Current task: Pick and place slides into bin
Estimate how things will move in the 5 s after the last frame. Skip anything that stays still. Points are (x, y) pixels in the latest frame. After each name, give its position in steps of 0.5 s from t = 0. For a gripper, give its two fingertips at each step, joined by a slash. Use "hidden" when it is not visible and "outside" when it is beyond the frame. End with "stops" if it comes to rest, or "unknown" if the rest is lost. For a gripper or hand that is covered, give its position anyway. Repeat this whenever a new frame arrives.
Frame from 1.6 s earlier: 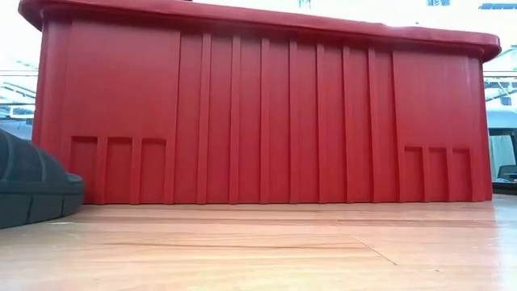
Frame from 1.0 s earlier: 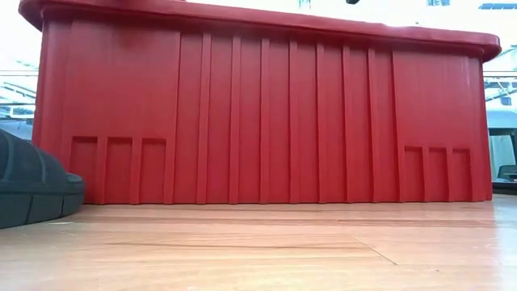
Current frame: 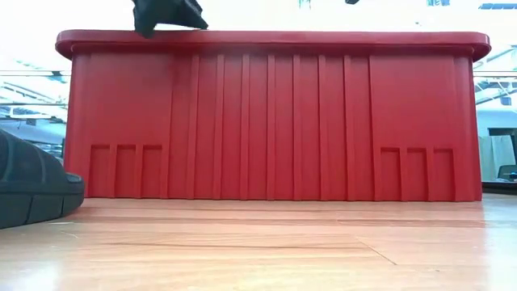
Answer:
black slide sandal: (32, 181) (32, 181) (32, 181) (32, 181) (32, 181) (32, 181) (34, 179) (39, 175) (42, 172) (40, 146) (42, 112)
left gripper: (148, 36)/(206, 27) outside outside outside outside outside outside (32, 167)/(51, 159) (35, 160)/(49, 153) (27, 127)/(42, 120) (24, 81)/(39, 74)

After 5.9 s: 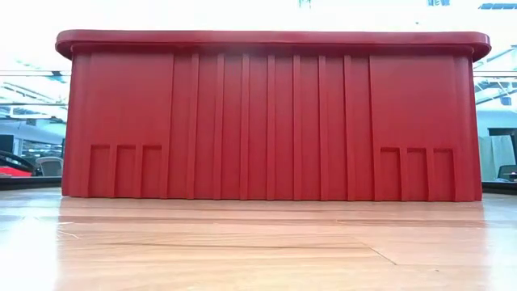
black slide sandal: hidden hidden (190, 13) (212, 40) hidden hidden hidden hidden hidden hidden hidden
left gripper: outside outside outside (204, 34)/(212, 32) (206, 62)/(215, 59) (206, 86)/(215, 83) (201, 105)/(211, 102) (199, 112)/(208, 109) (199, 113)/(208, 110) (194, 120)/(205, 116) (189, 120)/(212, 116)
right gripper: outside (374, 5)/(354, 0) (317, 36)/(310, 27) (312, 53)/(305, 42) (314, 58)/(307, 47) stops

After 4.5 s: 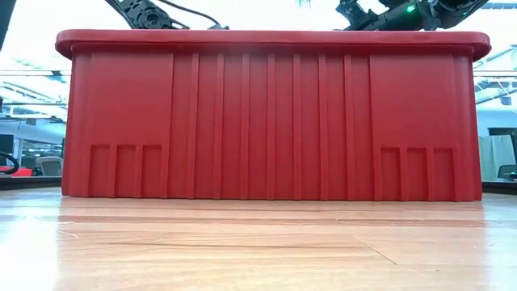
left gripper: (194, 120)/(205, 116) (189, 120)/(212, 116) (186, 113)/(223, 108) (178, 71)/(220, 65) (178, 71)/(217, 66) (185, 92)/(221, 86) (186, 99)/(219, 93) (188, 100)/(215, 95) (190, 101)/(211, 97) (190, 104)/(210, 100) (185, 99)/(214, 94)
right gripper: (315, 60)/(307, 49) (315, 60)/(307, 49) (315, 60)/(307, 49) (315, 60)/(307, 49) (315, 60)/(307, 49) (316, 63)/(308, 52) (318, 74)/(310, 65) stops

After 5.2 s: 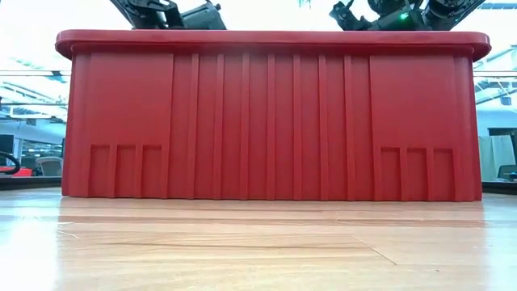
left gripper: (183, 95)/(217, 90) (167, 42)/(214, 28) (160, 61)/(201, 53) (168, 101)/(201, 94) (177, 127)/(205, 121) (177, 102)/(207, 95) (182, 52)/(210, 44) (210, 18)/(221, 10) (187, 14)/(214, 7) (164, 10)/(208, 4) (150, 7)/(204, 2)
right gripper: (317, 73)/(309, 63) (317, 73)/(309, 63) (317, 73)/(309, 63) (317, 73)/(309, 64) (317, 74)/(309, 64) (317, 73)/(309, 64) (314, 61)/(306, 50) (304, 30)/(297, 19) (330, 25)/(318, 11) (357, 21)/(338, 4) (372, 18)/(350, 0)

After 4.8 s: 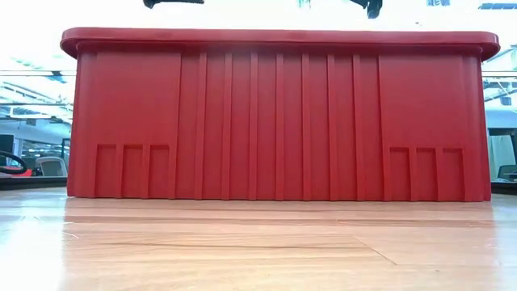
left gripper: (150, 7)/(204, 2) outside (150, 19)/(166, 0) (138, 17)/(144, 1) (126, 16)/(123, 2) (111, 17)/(99, 6) (93, 23)/(82, 15) (88, 28)/(79, 21) (90, 25)/(101, 5) (99, 27)/(115, 2) (107, 29)/(121, 11)
right gripper: (372, 18)/(351, 0) (372, 19)/(348, 0) (372, 19)/(348, 0) (390, 19)/(377, 7) (408, 20)/(406, 14) (427, 23)/(433, 23) (440, 32)/(449, 33) (442, 33)/(452, 34) (442, 33)/(452, 34) (443, 33)/(452, 32) (443, 32)/(428, 2)

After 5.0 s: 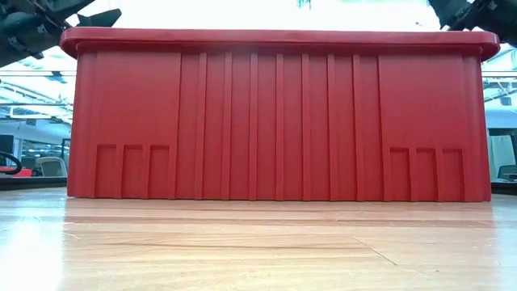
left gripper: (107, 29)/(121, 11) (110, 9)/(126, 26) (111, 11)/(121, 24) (112, 14)/(116, 22) (113, 16)/(111, 20) stops
right gripper: (443, 32)/(428, 2) (402, 23)/(410, 10) (402, 24)/(408, 14) (401, 25)/(406, 19) stops

